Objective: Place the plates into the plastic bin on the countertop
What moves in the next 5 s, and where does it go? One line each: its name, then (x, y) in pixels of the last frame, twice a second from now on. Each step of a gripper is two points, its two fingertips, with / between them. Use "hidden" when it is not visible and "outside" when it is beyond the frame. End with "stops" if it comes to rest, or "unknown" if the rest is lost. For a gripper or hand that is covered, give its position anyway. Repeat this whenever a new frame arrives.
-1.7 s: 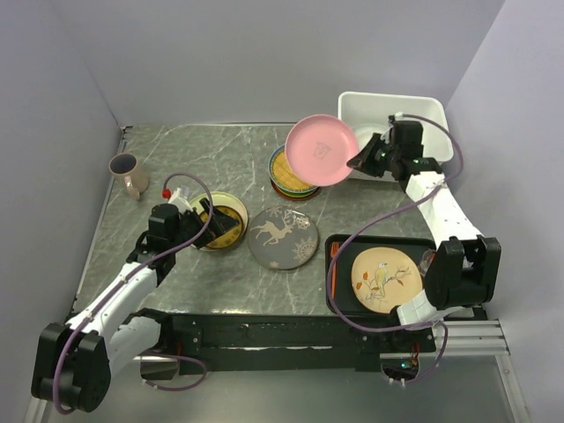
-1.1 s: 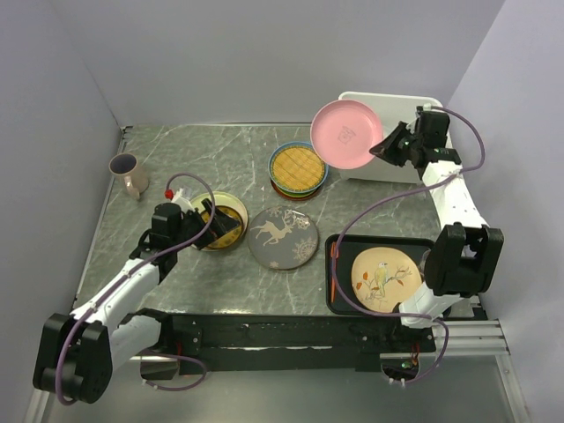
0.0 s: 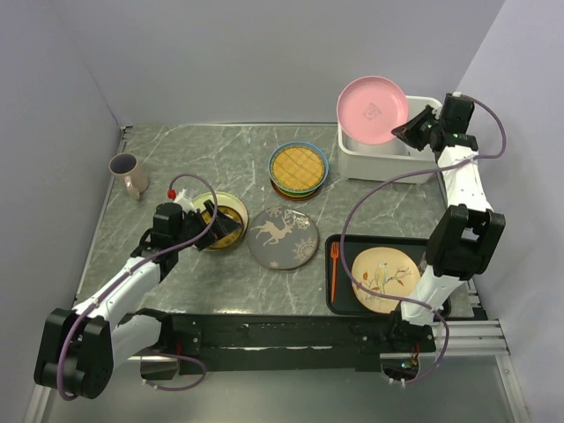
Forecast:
pink plate: (373, 110) (382, 107) (383, 112) (380, 123) (380, 133) (378, 134) (381, 139) stops
robot's left gripper: (222, 236)/(240, 225) (222, 236)/(240, 225) (222, 236)/(240, 225) (222, 236)/(240, 225) (222, 236)/(240, 225) (222, 237)/(240, 226) (221, 236)/(240, 225) (216, 238)/(236, 228) (221, 241)/(241, 233) (224, 245)/(245, 237) (228, 253)/(250, 246)
robot's right gripper: (395, 132)/(395, 132) (402, 129)/(402, 130) (403, 133)/(403, 133) (399, 144)/(399, 144) (398, 139)/(401, 144) (394, 135)/(402, 146) (395, 137)/(407, 153) (405, 131)/(419, 148) (392, 114)/(408, 131) (356, 136)/(374, 150) (330, 174)/(349, 184)

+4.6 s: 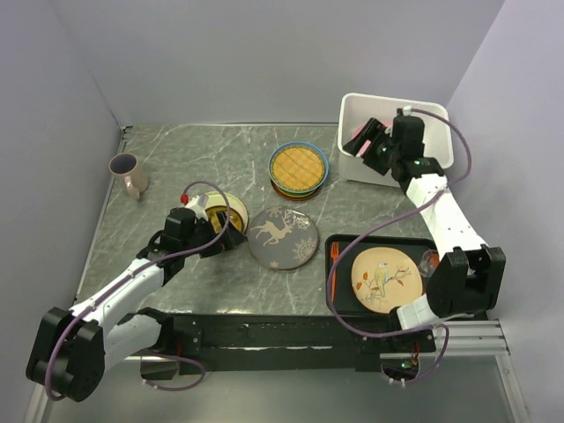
grey reindeer plate: (283, 238) (283, 238) (283, 238) (283, 238) (282, 238) (281, 238) (277, 239) (270, 239) (270, 233) (276, 232) (280, 233)
robot's left gripper: (224, 246)/(246, 238) (230, 256)/(252, 248) (243, 256)/(258, 250) (254, 253)/(266, 246) (264, 247)/(265, 247) (262, 247)/(262, 247) (249, 247)/(249, 246) (243, 248)/(243, 248) (242, 241)/(242, 241) (247, 243)/(247, 243) (249, 241)/(249, 240)
robot's right gripper: (346, 147)/(364, 160) (330, 180)/(348, 191) (328, 195)/(346, 206) (329, 194)/(347, 204) (329, 194)/(347, 204) (329, 196)/(347, 205) (325, 202)/(342, 211) (317, 206)/(334, 215) (312, 211)/(330, 219) (304, 215)/(322, 221) (298, 217)/(315, 222)

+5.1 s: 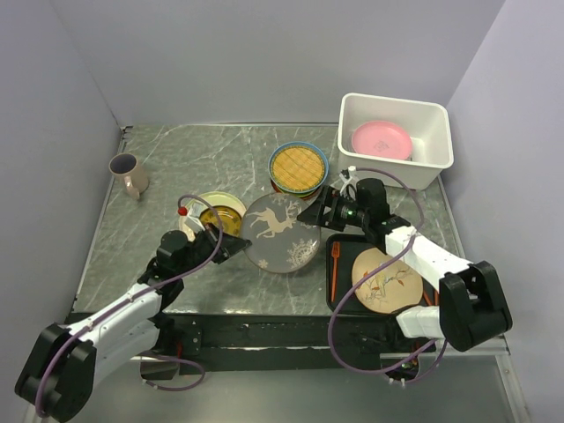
grey reindeer plate: (280, 233) (279, 232) (278, 232) (276, 236) (279, 240) (279, 241) (286, 235) (305, 202) (322, 173) (334, 160) (348, 148)
robot's left gripper: (249, 241)/(249, 241) (247, 241)/(248, 241) (246, 241)/(246, 241) (242, 244)/(247, 240) (233, 237)/(247, 228) (216, 237)/(234, 224) (212, 241)/(232, 227) (213, 243)/(233, 229) (214, 243)/(234, 230) stops
robot's right gripper: (298, 217)/(313, 222) (297, 220)/(298, 220) (297, 220)/(297, 220) (295, 223)/(295, 223) (296, 226)/(296, 226) (297, 226)/(297, 226) (302, 226)/(302, 226) (324, 198)/(324, 198) (346, 165)/(346, 165) (357, 157)/(357, 157) (373, 144)/(373, 144)

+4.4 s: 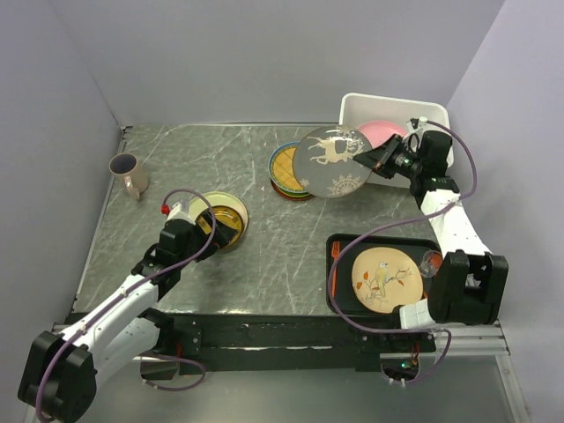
grey reindeer plate: (332, 161) (346, 149) (360, 137) (372, 129) (378, 131) (380, 136) (383, 131) (384, 132) (381, 135) (378, 140) (379, 142)
robot's right gripper: (357, 157)/(357, 157) (372, 144)/(372, 145) (383, 139)/(383, 139) (393, 134)/(393, 135) (402, 129)/(402, 129) (402, 139)/(402, 139) (405, 131)/(405, 131) (404, 136)/(404, 136) (399, 139)/(399, 139) (396, 141)/(397, 144) (395, 139)/(401, 153)

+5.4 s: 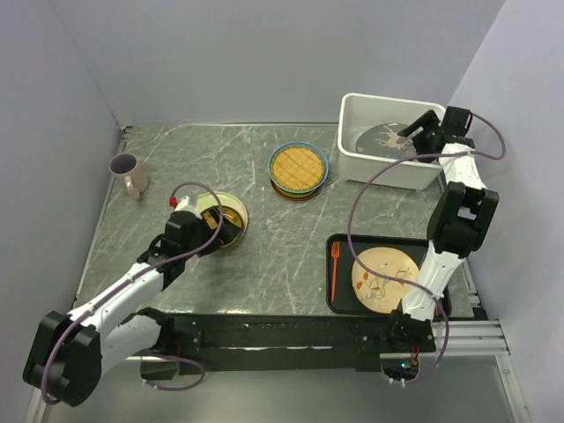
robot's left gripper: (219, 241)/(240, 229) (217, 242)/(239, 230) (214, 242)/(236, 230) (206, 239)/(228, 226) (190, 247)/(212, 229) (190, 250)/(210, 233) (192, 242)/(211, 226) (199, 242)/(212, 230) (207, 240)/(208, 238) (206, 237)/(206, 236) (207, 231)/(207, 231)
robot's right gripper: (400, 135)/(412, 154) (405, 125)/(422, 146) (404, 111)/(424, 131) (360, 131)/(382, 146) (339, 160)/(361, 171) (334, 185)/(356, 195) (332, 190)/(354, 200) (331, 192)/(353, 202) (330, 194)/(352, 203) (327, 194)/(348, 203) (315, 199)/(334, 206)

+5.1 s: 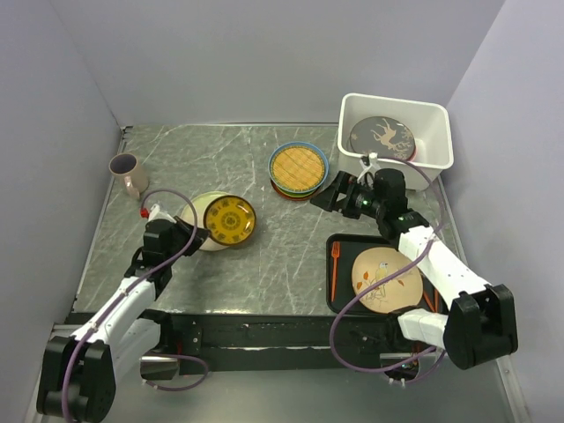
small yellow plate with brown rim: (230, 220) (246, 223) (265, 227) (267, 227) (268, 228) (273, 220) (282, 201) (311, 165) (337, 138) (354, 130) (369, 127)
robot's left gripper: (208, 231)/(209, 231) (225, 231)/(225, 231) (241, 232)/(242, 232) (242, 232)/(243, 231) (236, 232)/(249, 225) (225, 231)/(242, 222) stops
robot's right gripper: (311, 200)/(329, 205) (288, 212)/(304, 216) (276, 222)/(287, 225) (279, 226)/(280, 226) (279, 227)/(280, 227) (281, 228)/(282, 229) (292, 204)/(293, 205) (324, 167)/(324, 168) (349, 140)/(349, 141) (372, 132)/(373, 133) (387, 126)/(387, 127)

